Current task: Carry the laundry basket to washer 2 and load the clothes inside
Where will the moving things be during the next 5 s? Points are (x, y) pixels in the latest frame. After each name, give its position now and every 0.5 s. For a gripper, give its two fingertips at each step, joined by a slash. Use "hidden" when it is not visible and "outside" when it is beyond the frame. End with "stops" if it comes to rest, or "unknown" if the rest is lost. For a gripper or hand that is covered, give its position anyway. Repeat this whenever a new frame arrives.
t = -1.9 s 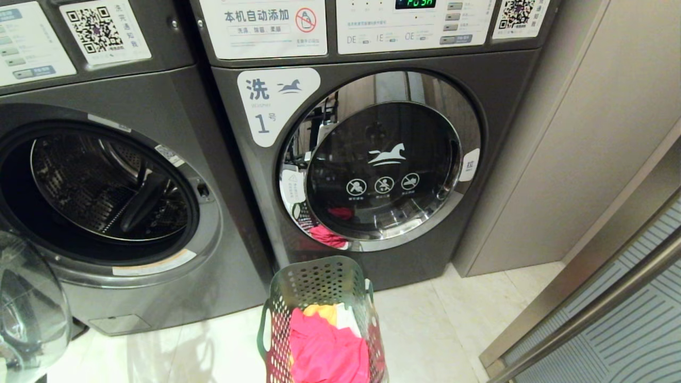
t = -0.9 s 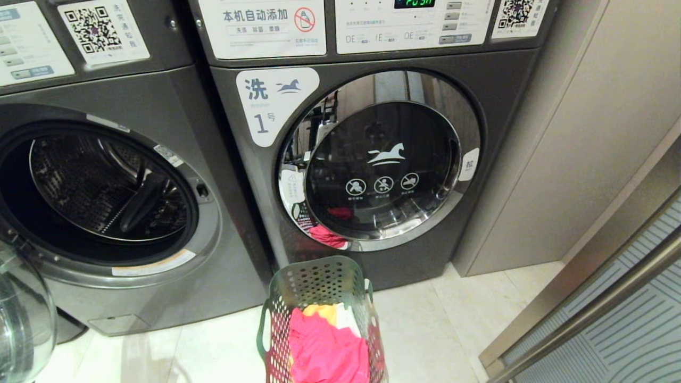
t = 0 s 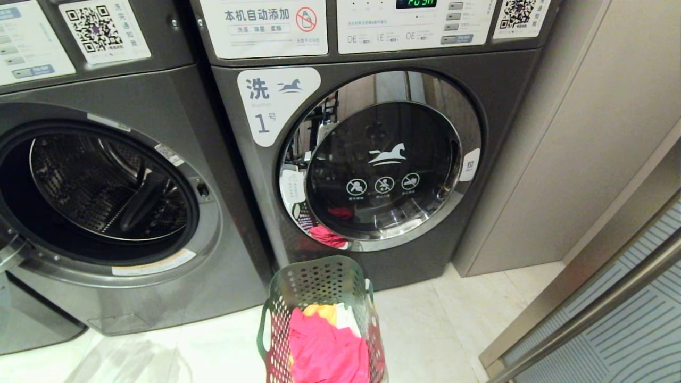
pink garment: (327, 352) (327, 352) (327, 352) (327, 352) (327, 352) (327, 354) (327, 362) (329, 367) (344, 368) (367, 368) (399, 368)
yellow garment: (319, 316) (319, 316) (319, 316) (319, 316) (319, 316) (319, 319) (320, 333) (323, 343) (337, 344) (358, 345) (384, 345)
white garment: (344, 323) (344, 323) (344, 323) (344, 323) (344, 323) (344, 326) (344, 339) (347, 349) (361, 350) (383, 350) (410, 350)
robot's left gripper: outside (65, 294)/(69, 293) outside outside outside stops

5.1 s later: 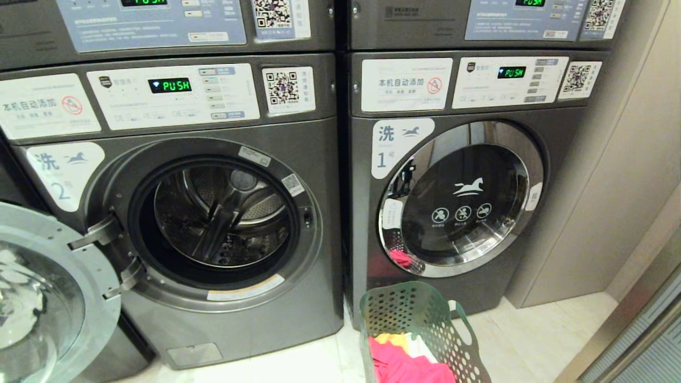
round glass washer door: (11, 302) (23, 302) (44, 302) (54, 294) (81, 276) (89, 271) (82, 270) (65, 269) (52, 267) (43, 263) (34, 269)
pink garment: (408, 368) (441, 369) (474, 369) (486, 369) (500, 373) (504, 374) (511, 374) (523, 369) (530, 362) (541, 356) (549, 349)
yellow garment: (392, 345) (421, 344) (447, 344) (458, 343) (483, 353) (491, 356) (492, 353) (496, 342) (502, 326) (508, 312) (515, 299)
white garment: (417, 350) (445, 350) (471, 350) (482, 349) (507, 361) (515, 365) (517, 361) (521, 351) (526, 337) (531, 324) (538, 310)

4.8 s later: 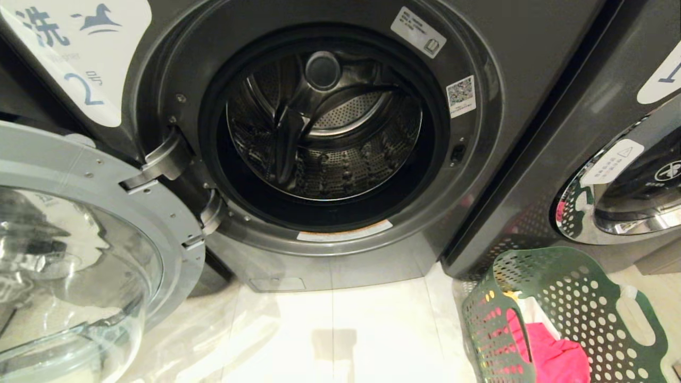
round glass washer door: (36, 266) (32, 273) (26, 281) stops
pink garment: (546, 351) (554, 346) (562, 339) stops
yellow garment: (512, 303) (519, 292) (525, 283) stops
white garment: (535, 315) (542, 304) (549, 294) stops
robot's right gripper: outside outside outside outside outside (636, 373)/outside (590, 321)/(632, 339) (558, 328)/(600, 338) (540, 327)/(579, 329) (527, 308)/(561, 300) (525, 302)/(557, 290)

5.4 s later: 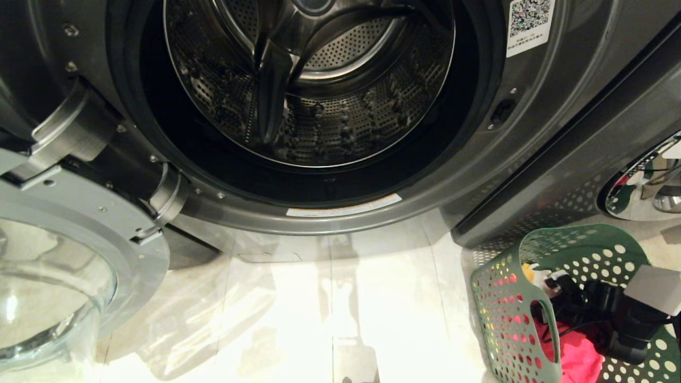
pink garment: (560, 342) (555, 342) (553, 342) (554, 341) (557, 336) (565, 326) (572, 315) (587, 302) (609, 287) (624, 269) (615, 243)
yellow garment: (526, 281) (525, 283) (524, 284) (526, 282) (535, 278) (556, 270) (577, 262) (592, 246) (603, 224) (614, 197) (622, 148)
white garment: (550, 293) (548, 294) (546, 294) (547, 293) (550, 293) (556, 293) (562, 293) (568, 287) (575, 278) (580, 264) (580, 232)
robot's right gripper: (520, 301)/(552, 291) (515, 301)/(547, 294) (510, 301)/(539, 294) (518, 298)/(527, 296) (523, 296)/(529, 295) (537, 298)/(544, 297) (586, 286)/(593, 286) (631, 275)/(639, 275) outside outside outside

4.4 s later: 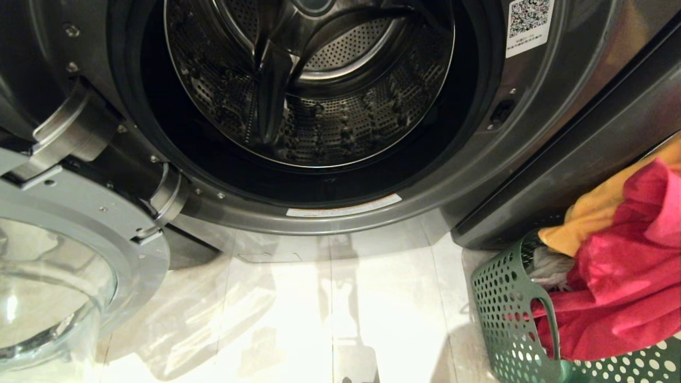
pink garment: (626, 274) (617, 248) (608, 222) (591, 224) (571, 255) (498, 221) (434, 214) (408, 191) (377, 188) (366, 196) (366, 197)
yellow garment: (612, 207) (620, 158) (629, 108) (583, 109) (540, 166) (485, 172) (424, 168) (392, 133) (354, 123) (341, 131) (344, 135)
white garment: (580, 270) (580, 238) (580, 206) (567, 216) (531, 261) (508, 244) (496, 238) (488, 223) (475, 216) (468, 217) (468, 218)
robot's right gripper: outside outside outside outside outside (559, 143)/(565, 129) (475, 153)/(481, 141) (423, 92)/(431, 81) (354, 83)/(363, 73) (346, 105)/(353, 95) (347, 111)/(355, 101)

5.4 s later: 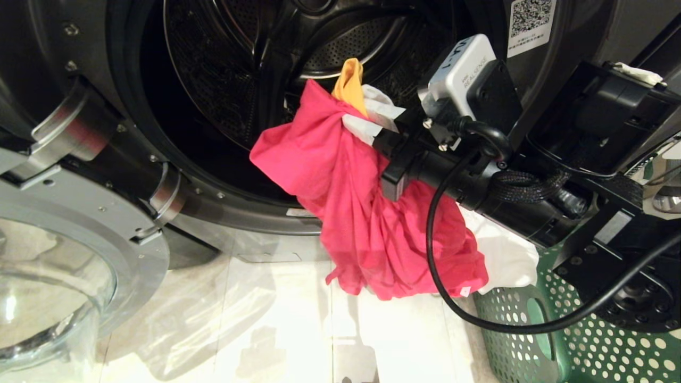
round glass washer door: (23, 281) (26, 276) (66, 215) (96, 183) stops
pink garment: (366, 198) (369, 199) (392, 207) (413, 209) (422, 214) (424, 219) stops
yellow garment: (344, 136) (347, 138) (368, 137) (429, 127) (447, 118) hidden hidden hidden hidden hidden hidden
white garment: (468, 219) (472, 222) (507, 246) (521, 271) (523, 276) stops
robot's right gripper: (348, 111)/(356, 102) (352, 115)/(359, 105) (361, 117)/(368, 108) (442, 104)/(449, 97) (489, 50)/(493, 48) outside (483, 80)/(485, 79) (521, 218)/(523, 217) (505, 279)/(537, 268) (450, 258)/(496, 248) (456, 270)/(506, 261)

